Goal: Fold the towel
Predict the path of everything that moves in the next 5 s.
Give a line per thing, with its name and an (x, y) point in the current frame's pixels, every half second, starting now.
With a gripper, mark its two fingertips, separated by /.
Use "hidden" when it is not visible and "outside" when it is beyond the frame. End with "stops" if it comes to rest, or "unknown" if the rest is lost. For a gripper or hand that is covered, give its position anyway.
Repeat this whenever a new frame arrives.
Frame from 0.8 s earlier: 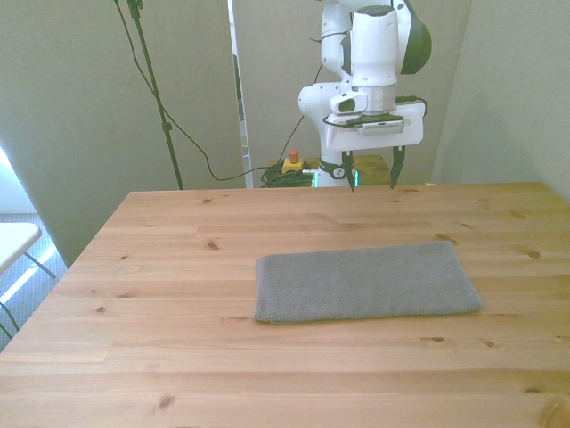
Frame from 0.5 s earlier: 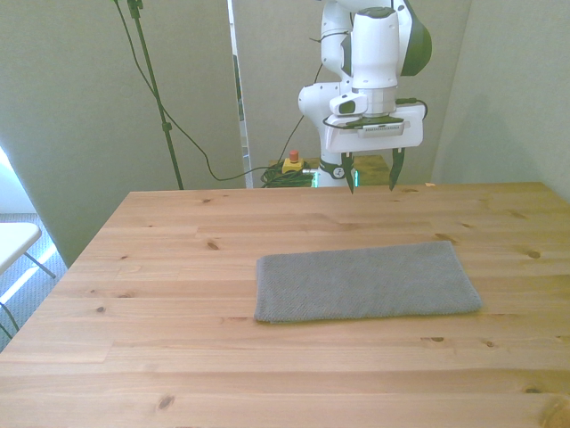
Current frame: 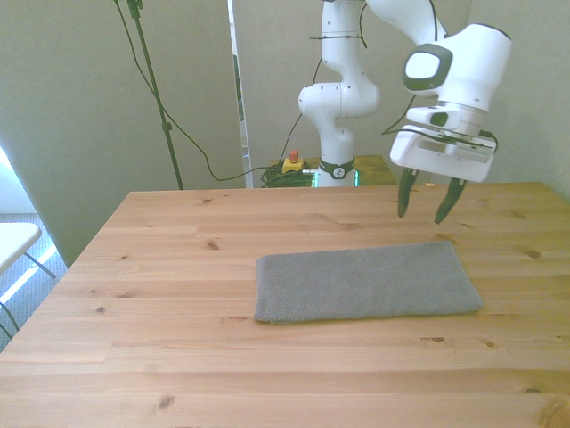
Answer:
gray towel: (363, 283) (363, 283) (363, 283) (360, 283) (358, 284) (358, 284) (358, 283) (360, 281) (348, 275) (333, 268) (305, 276)
gripper: (398, 212)/(432, 218) (437, 236)/(468, 243) (437, 250)/(468, 259) (396, 248)/(425, 265) (396, 248)/(426, 265) (410, 254)/(435, 266) (415, 257)/(426, 261) (423, 251)/(423, 251) (408, 227)/(408, 227) (351, 206)/(351, 206) (284, 228)/(284, 228)

